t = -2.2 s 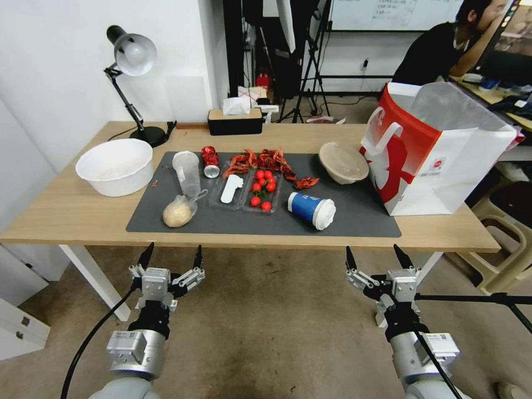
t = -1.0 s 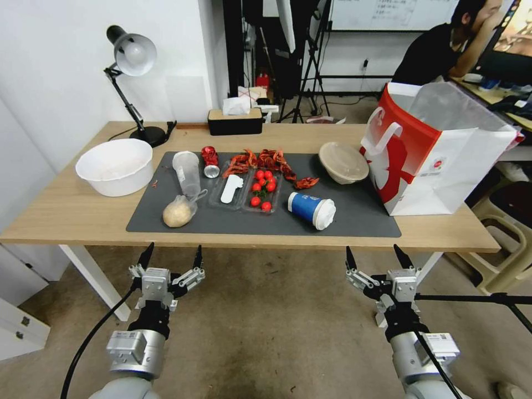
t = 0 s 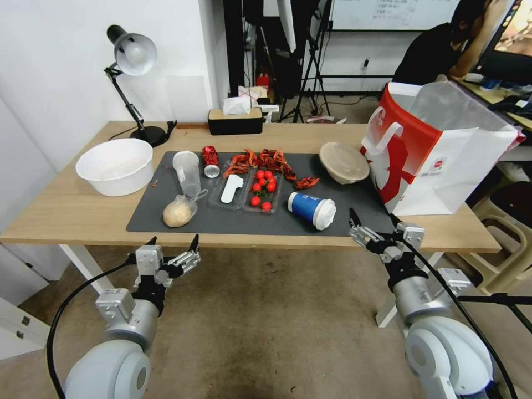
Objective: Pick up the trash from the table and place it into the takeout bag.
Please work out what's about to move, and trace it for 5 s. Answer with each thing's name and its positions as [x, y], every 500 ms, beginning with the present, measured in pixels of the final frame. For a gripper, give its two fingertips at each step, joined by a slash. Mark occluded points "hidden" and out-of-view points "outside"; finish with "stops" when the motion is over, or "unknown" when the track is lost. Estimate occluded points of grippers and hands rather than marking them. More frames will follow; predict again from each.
blue paper cup with white lid: [312, 209] [312, 209] [312, 209] [312, 209] [312, 209] [307, 210] [330, 160] [374, 130] [431, 112] [465, 101] hidden
robot's right gripper: [388, 211]/[350, 206] [367, 207]/[333, 207] [345, 205]/[316, 207] [339, 201]/[312, 204] [331, 203]/[305, 206] [323, 205]/[305, 208] [339, 168]/[321, 169] [464, 68]/[441, 60] [493, 96]/[467, 85] [498, 101]/[460, 85] [485, 75]/[450, 60]

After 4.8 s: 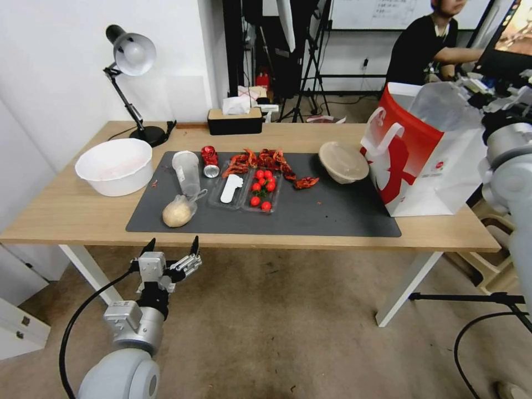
beige paper bowl: [343, 162] [343, 162] [343, 162] [343, 162] [343, 162] [343, 162] [343, 162] [343, 162] [343, 162] [335, 161] [331, 153]
robot's right gripper: [500, 92]/[462, 76] [414, 111]/[379, 111] [398, 207]/[355, 210] [386, 239]/[344, 239] [387, 234]/[346, 234] [374, 211]/[346, 197] [368, 184]/[348, 163] [362, 184]/[344, 165] [356, 181]/[347, 172] [354, 180]/[351, 176] [353, 177]/[353, 177]

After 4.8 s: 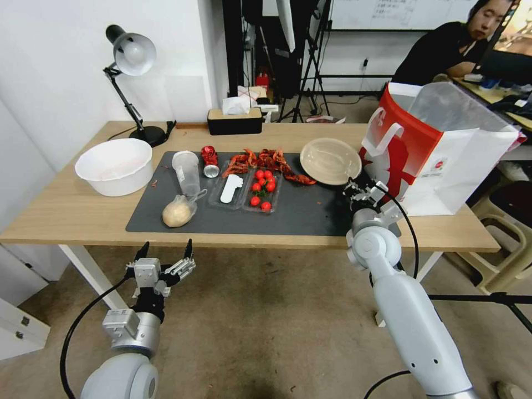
beige paper bowl: [331, 161] [332, 140] [334, 118] [347, 96] [407, 76] [441, 82] [439, 111] hidden hidden hidden hidden
robot's right gripper: [353, 178]/[352, 178] [359, 168]/[358, 168] [365, 137]/[365, 137] [368, 109]/[368, 109] [433, 69]/[433, 69] [476, 90]/[476, 90] [488, 106]/[469, 99] [488, 82]/[455, 66] [415, 178]/[372, 179] [407, 228]/[365, 226] [395, 246]/[354, 245]

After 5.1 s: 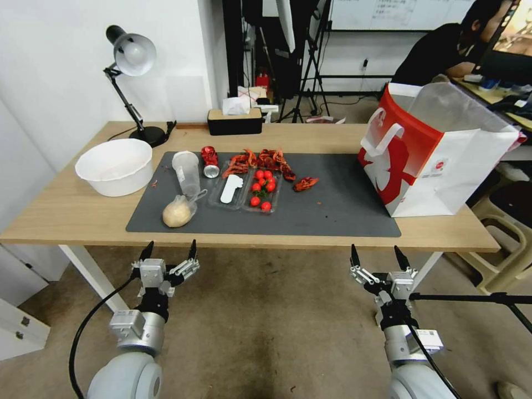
bun in clear plastic bag: [180, 211] [180, 211] [180, 211] [180, 211] [180, 209] [185, 197] [218, 174] [283, 140] [348, 105] [411, 87] [446, 95]
robot's left gripper: [155, 241]/[195, 240] [160, 229]/[199, 231] [162, 210]/[198, 213] [165, 205]/[199, 209] [172, 207]/[189, 208] [180, 206]/[183, 207] [216, 157]/[218, 158] [264, 119]/[267, 120] [288, 111]/[290, 112] [389, 84]/[391, 86] [448, 94]/[450, 95]

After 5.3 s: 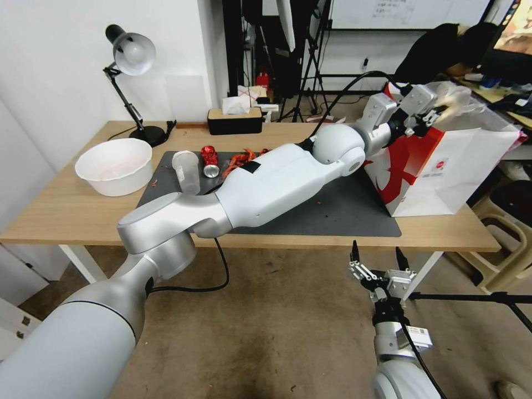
robot's left gripper: [443, 104]/[445, 105] [433, 103]/[444, 111] [413, 92]/[445, 112] [336, 90]/[370, 106] [258, 112]/[290, 125] [208, 133]/[242, 144] [161, 180]/[198, 188] [144, 215]/[182, 220] [138, 232]/[176, 236] [144, 225]/[182, 228] [165, 199]/[201, 202]

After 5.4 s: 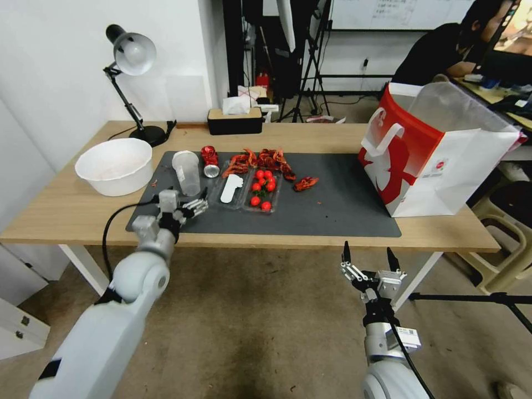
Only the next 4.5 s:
clear plastic cup with white lid: [187, 173] [187, 173] [184, 172] [186, 166] [217, 131] [292, 82] [375, 68] [444, 60] [454, 75] [463, 87]
robot's left gripper: [174, 186]/[207, 187] [171, 181]/[202, 180] [171, 181]/[195, 181] [179, 179]/[196, 179] [208, 139]/[225, 142] [281, 86]/[298, 95] [370, 61]/[390, 71] [427, 75]/[448, 88] [439, 94]/[460, 108] [427, 94]/[456, 113]
robot's right gripper: [388, 247]/[348, 241] [390, 247]/[350, 241] [390, 248]/[350, 241] [390, 248]/[350, 242] [392, 249]/[351, 242] [396, 250]/[355, 243] stops

